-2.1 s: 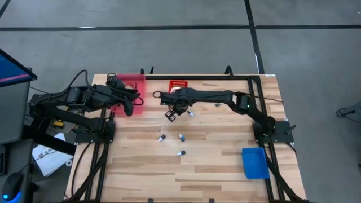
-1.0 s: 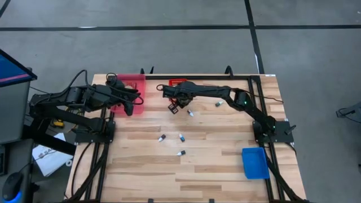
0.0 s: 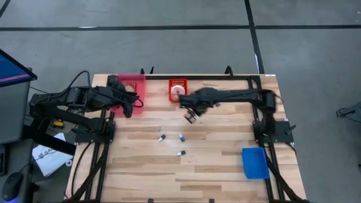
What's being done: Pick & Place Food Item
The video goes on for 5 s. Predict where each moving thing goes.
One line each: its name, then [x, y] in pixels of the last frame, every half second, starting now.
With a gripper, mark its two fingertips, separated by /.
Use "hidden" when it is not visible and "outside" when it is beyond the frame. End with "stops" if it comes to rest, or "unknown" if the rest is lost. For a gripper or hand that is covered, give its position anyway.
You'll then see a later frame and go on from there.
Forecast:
robot's left gripper: [137, 94]/[139, 96] [140, 94]/[142, 96] [146, 94]/[149, 97] stops
robot's right gripper: [199, 111]/[199, 111] [220, 103]/[220, 103] [218, 100]/[219, 100] [224, 104]/[225, 99] [219, 106]/[217, 100] [220, 108]/[219, 103] [218, 108]/[218, 105] [219, 116]/[220, 114] [226, 133]/[226, 131] [248, 152]/[249, 150] [254, 157]/[255, 154]

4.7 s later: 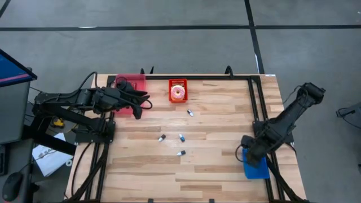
small white-capped bottle: [162, 138] [162, 138] [162, 138] [162, 138] [162, 138] [162, 138] [162, 138] [162, 138] [168, 132] [177, 125] [183, 126]
robot's left gripper: [148, 93]/[150, 96] [148, 93]/[150, 96] [148, 93]/[150, 96] [144, 109]/[145, 112] [150, 132]/[153, 138] [157, 137]/[160, 142] [159, 138]/[162, 142] [160, 138]/[162, 140] [169, 141]/[170, 143] [175, 128]/[175, 129] [184, 130]/[184, 130]
robot's right gripper: [252, 156]/[253, 154] [253, 158]/[255, 154] [240, 162]/[242, 157] [212, 134]/[214, 131] [205, 127]/[206, 125] [205, 124]/[206, 122] [204, 124]/[205, 121] [203, 123]/[204, 121] [202, 131]/[201, 126] [197, 127]/[196, 120] [190, 135]/[187, 123]

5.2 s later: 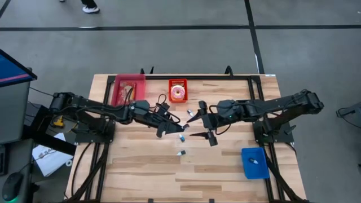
small white-capped bottle: [185, 127] [185, 127] [185, 129] [186, 133] [195, 140] [225, 157] [248, 171] hidden hidden [246, 162] [246, 162]
robot's left gripper: [184, 129]/[184, 130] [184, 129]/[184, 130] [184, 129]/[184, 130] [184, 126]/[184, 128] [174, 110]/[174, 114] [151, 110]/[152, 114] [157, 120]/[160, 124] [159, 124]/[161, 128] [159, 126]/[161, 131] [162, 132]/[163, 138] [173, 132]/[173, 138]
robot's right gripper: [190, 135]/[187, 123] [186, 135]/[184, 125] [185, 133]/[184, 129] [185, 134]/[184, 130] [195, 140]/[194, 137] [224, 161]/[223, 158] [254, 171]/[255, 168] [256, 161]/[257, 158] [250, 159]/[253, 156] [240, 157]/[245, 153] [227, 149]/[231, 146]

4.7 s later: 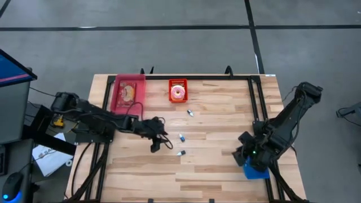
small blue-labelled bottle: [182, 138] [182, 138] [182, 138] [184, 138] [188, 137] [190, 133] [192, 131] [192, 131] [193, 133] hidden hidden
robot's left gripper: [168, 135]/[168, 141] [177, 132]/[176, 138] [183, 136]/[182, 142] [182, 142]/[182, 143] [185, 139]/[185, 140] [188, 134]/[187, 135] [189, 132]/[188, 134] [189, 132]/[188, 134] [185, 134]/[185, 137] [170, 129]/[169, 134] [163, 126]/[164, 130]
robot's right gripper: [232, 154]/[237, 150] [227, 149]/[231, 145] [226, 150]/[230, 147] [223, 149]/[226, 146] [207, 142]/[208, 136] [198, 135]/[198, 128] [189, 136]/[189, 129] [189, 135]/[189, 130] [191, 134]/[191, 131] [210, 153]/[210, 150] [241, 171]/[242, 169]

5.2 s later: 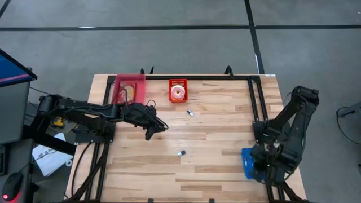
small white-capped bottle: [181, 153] [181, 153] [181, 153] [181, 153] [181, 153] [181, 153] [183, 148] [186, 138] [188, 132] [191, 129] [191, 131]
robot's left gripper: [164, 127]/[165, 131] [167, 125]/[167, 130] [167, 128]/[167, 133] [170, 144]/[169, 149] [176, 150]/[176, 156] [183, 152]/[183, 157] [184, 152]/[184, 154] [189, 142]/[190, 144] [190, 132]/[190, 133] stops
robot's right gripper: [254, 166]/[255, 163] [258, 165]/[260, 162] [259, 164]/[261, 160] [249, 164]/[251, 160] [232, 157]/[233, 154] [230, 157]/[231, 154] [229, 156]/[231, 153] [216, 148]/[217, 144] [204, 132]/[204, 126] [197, 135]/[196, 126] [190, 136]/[189, 127]

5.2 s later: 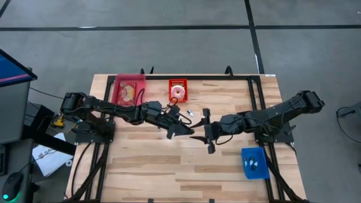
small white-capped bottle: [191, 131] [191, 132] [191, 133] [192, 133] hidden hidden hidden [252, 165] hidden [250, 155] [250, 155]
robot's left gripper: [193, 133]/[192, 134] [193, 132]/[192, 134] [193, 133]/[192, 135] [192, 129]/[191, 133] [182, 122]/[183, 126] [155, 130]/[157, 135] [158, 124]/[160, 128] [160, 122]/[162, 127] [160, 121]/[162, 125] stops
robot's right gripper: [190, 137]/[189, 129] [190, 135]/[189, 130] [190, 134]/[189, 130] [190, 136]/[190, 132] [195, 138]/[195, 134] [225, 161]/[224, 158] [256, 170]/[257, 168] [258, 164]/[260, 160] [235, 148]/[240, 143] [200, 121]/[203, 119] [185, 118]/[190, 114]

